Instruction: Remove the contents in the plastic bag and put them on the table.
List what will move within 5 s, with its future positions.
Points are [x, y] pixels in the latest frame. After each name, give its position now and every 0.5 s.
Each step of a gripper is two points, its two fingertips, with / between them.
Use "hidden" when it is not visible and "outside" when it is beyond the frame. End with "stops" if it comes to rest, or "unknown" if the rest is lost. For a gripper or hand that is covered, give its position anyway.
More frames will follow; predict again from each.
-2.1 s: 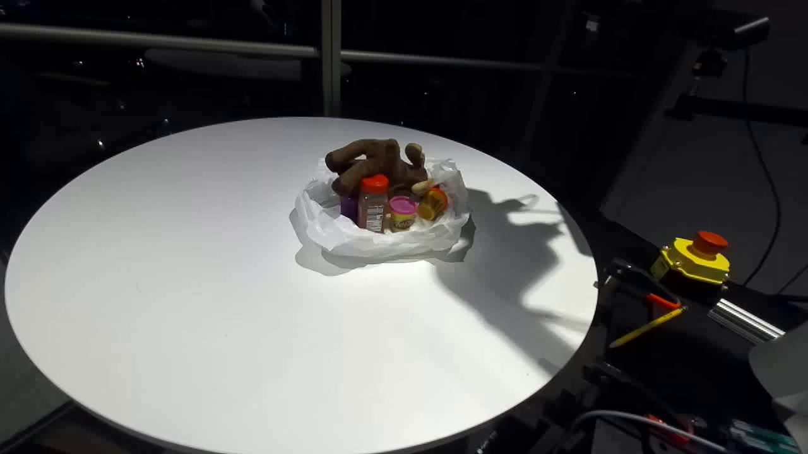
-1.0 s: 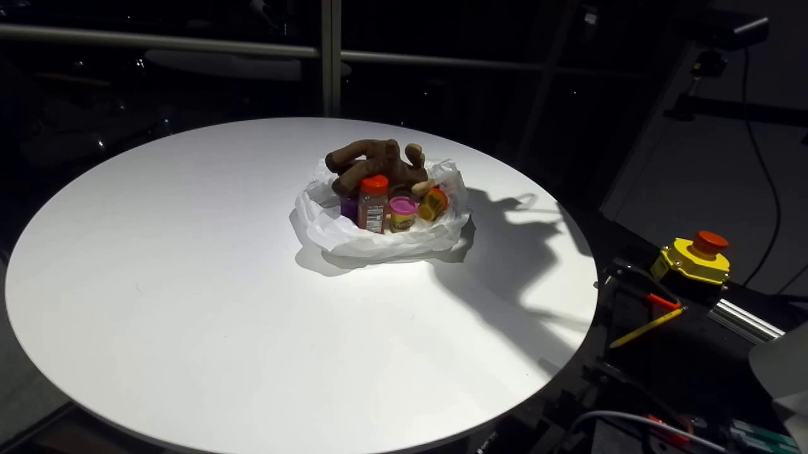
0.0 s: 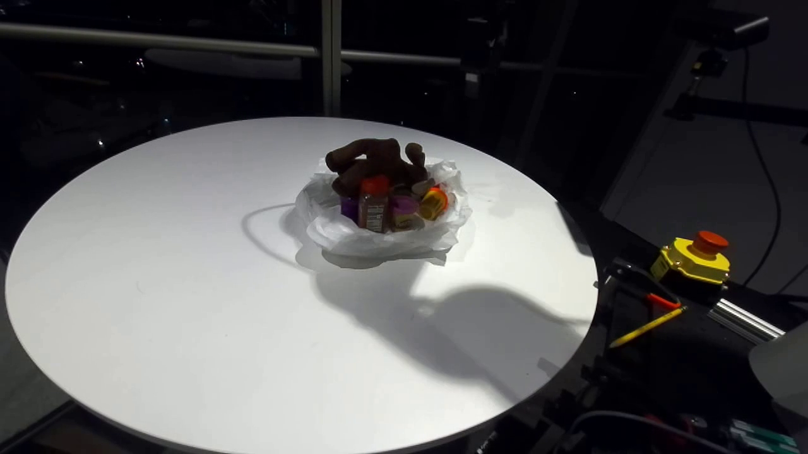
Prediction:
brown plush moose: [380, 170] [380, 170] [380, 170] [380, 170] [380, 170] [380, 171] [379, 171] [377, 167] [402, 147] [458, 117] [487, 121]
gripper: [493, 71]/[476, 94] [437, 98]/[430, 113] [426, 111]/[433, 122] [418, 122]/[422, 135] [418, 122]/[423, 135] [393, 137]/[402, 154] [374, 163]/[382, 180] [369, 153]/[372, 160] [386, 136]/[386, 140] [452, 97]/[450, 100] [484, 97]/[481, 99]

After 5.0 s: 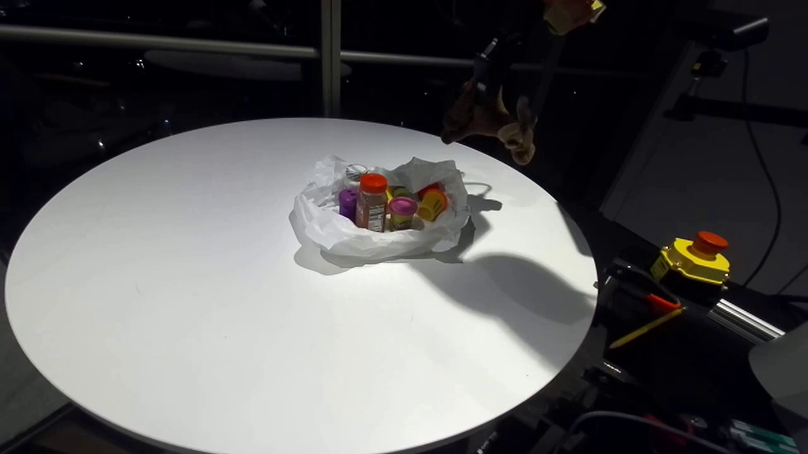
brown plush moose: [487, 121] [464, 186] [462, 183] [462, 183] [462, 183] [461, 182] [460, 161] [464, 157] [471, 169] [475, 178] [475, 177]
gripper: [484, 97]/[481, 99] [451, 166]/[445, 171] [456, 121]/[436, 139] [463, 133]/[440, 154] [465, 149]/[442, 166] [455, 162]/[445, 169] [451, 148]/[448, 149] [462, 116]/[459, 117] [468, 151]/[464, 153] [479, 124]/[458, 134] [409, 94]/[380, 111]

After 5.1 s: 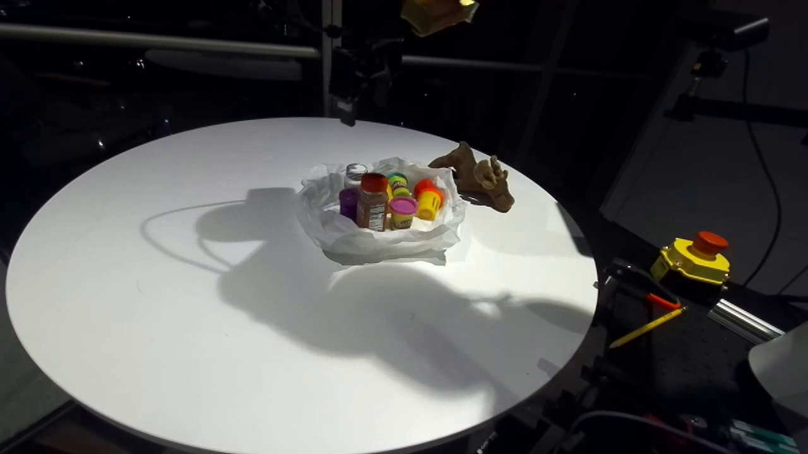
white pill bottle: [356, 182] [356, 182] [356, 182] [356, 182] [352, 180] [347, 179] [345, 180] [347, 182] [348, 182] [342, 168] [331, 162]
gripper: [380, 103]/[351, 122] [360, 145]/[333, 166] [364, 140]/[337, 160] [374, 160]/[348, 180] [368, 175]/[352, 186] [357, 168]/[357, 168] [362, 163]/[351, 171] [368, 157]/[342, 177] [353, 160]/[336, 172] [346, 155]/[334, 164] [331, 119]/[317, 128]

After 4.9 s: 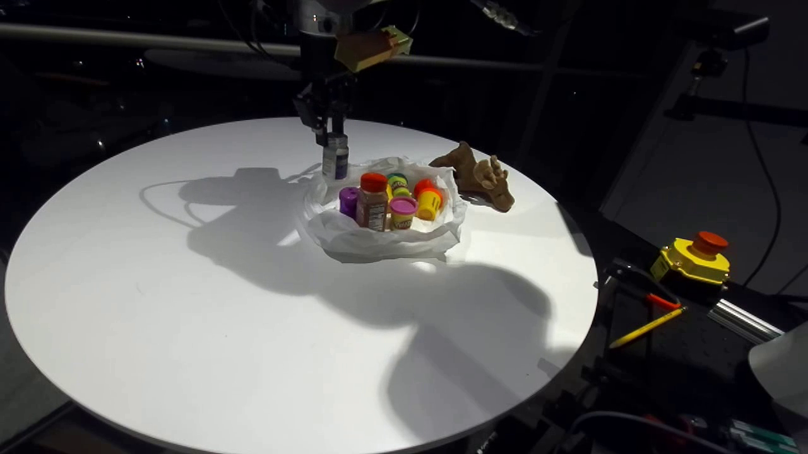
white pill bottle: [336, 156] [318, 178] [323, 227] [317, 250] [307, 251] stops
spice jar with red lid: [372, 204] [372, 204] [372, 204] [372, 204] [372, 204] [372, 204] [372, 204] [372, 204] [372, 203] [369, 189] [364, 165]
gripper: [338, 133]/[324, 141] [308, 120]/[294, 132] [323, 209]/[316, 229] [303, 220]/[297, 241] [306, 199]/[294, 233] [346, 120]/[331, 147] [384, 135]/[379, 156] [377, 170]/[373, 193] [373, 181]/[371, 198] [369, 160]/[366, 174] [364, 130]/[362, 149]

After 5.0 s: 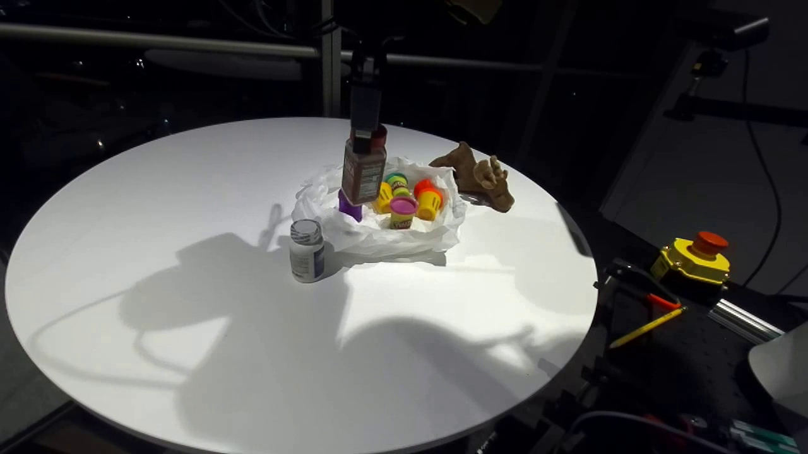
spice jar with red lid: [364, 165] [391, 234] [374, 265] [368, 268] stops
purple plastic shaker: [350, 203] [350, 203] [350, 203] [350, 203] [350, 203] [350, 203] [350, 204] [351, 204] [375, 183] [400, 161] [416, 214]
gripper: [364, 130]/[362, 149] [386, 202]/[393, 228] [370, 239]/[378, 266] [357, 205]/[364, 247] [361, 110]/[351, 144] [366, 161]/[355, 190] [357, 181]/[343, 208] [358, 189]/[347, 206] [357, 174]/[348, 187] [394, 141]/[387, 157] [431, 171]/[431, 190]

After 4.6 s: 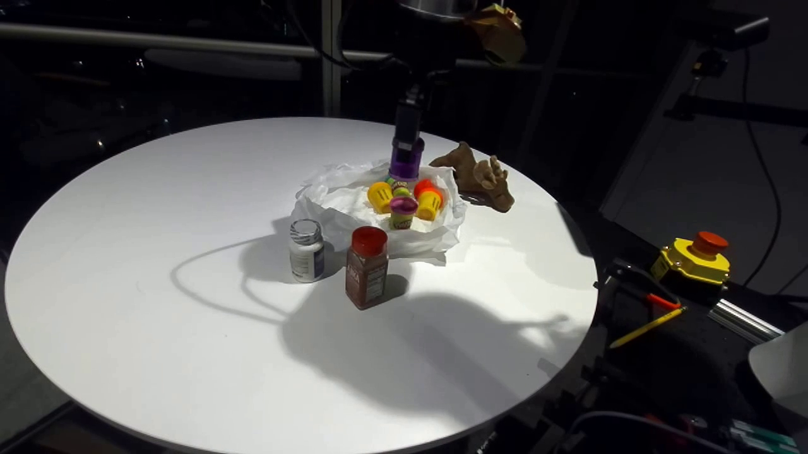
purple plastic shaker: [405, 156] [418, 229] [431, 301] [443, 325] [446, 312] [441, 308] stops
gripper: [409, 144]/[403, 160] [430, 181]/[431, 199] [427, 281]/[438, 307] [440, 304]/[456, 333] [439, 289]/[454, 321] [422, 224]/[434, 281] [413, 129]/[395, 162] [427, 181]/[403, 209] [421, 166]/[393, 183] [401, 151]/[372, 161] [391, 161]/[362, 172]

